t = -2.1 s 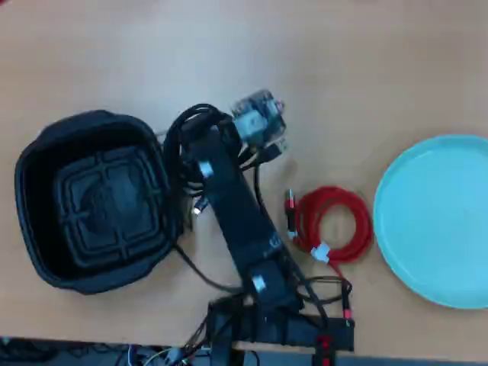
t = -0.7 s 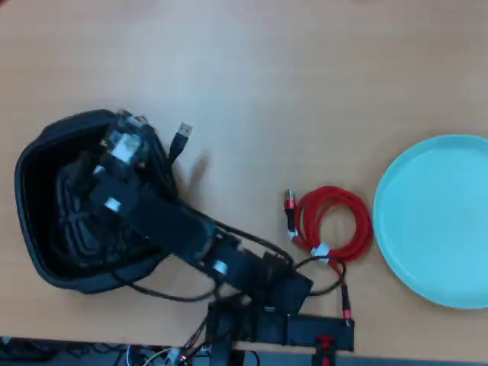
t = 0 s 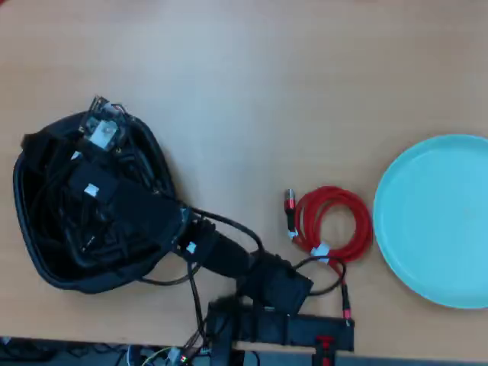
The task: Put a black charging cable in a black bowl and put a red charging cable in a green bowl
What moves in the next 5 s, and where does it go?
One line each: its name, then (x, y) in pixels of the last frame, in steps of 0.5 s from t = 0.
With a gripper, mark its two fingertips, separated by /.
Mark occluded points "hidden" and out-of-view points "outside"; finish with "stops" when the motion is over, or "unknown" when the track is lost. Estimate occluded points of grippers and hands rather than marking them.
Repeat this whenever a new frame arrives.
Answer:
red charging cable: (331, 228) (331, 228) (331, 228) (331, 228) (331, 228) (331, 228) (331, 228) (331, 228) (330, 223) (329, 206) (327, 181)
black robot gripper: (69, 175)/(93, 188) (136, 97)/(150, 117) (236, 104)/(240, 128) (297, 133)/(293, 156) (304, 183)/(297, 204) (308, 199)/(299, 219) (311, 206)/(301, 225) (314, 214)/(302, 232) (311, 212)/(304, 223) (309, 194)/(305, 201) (308, 165)/(306, 173)

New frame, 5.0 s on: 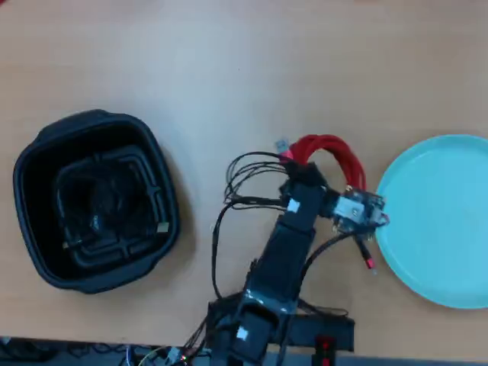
red charging cable: (327, 181) (375, 192) (423, 204) (448, 212) (459, 206) (461, 200) (456, 200) stops
black robot gripper: (308, 165)/(306, 173) (361, 179)/(357, 185) (414, 192)/(407, 197) (443, 204)/(436, 207) (458, 202)/(450, 205) (476, 199)/(462, 204) (447, 131)/(436, 138) (380, 93)/(375, 99) (305, 105)/(303, 109) (269, 128)/(269, 131) (270, 152)/(270, 155)

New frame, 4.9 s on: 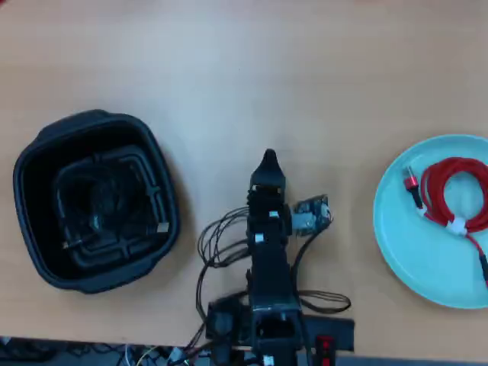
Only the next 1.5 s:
black robot gripper: (270, 149)/(270, 153) (272, 160)/(272, 163) stops

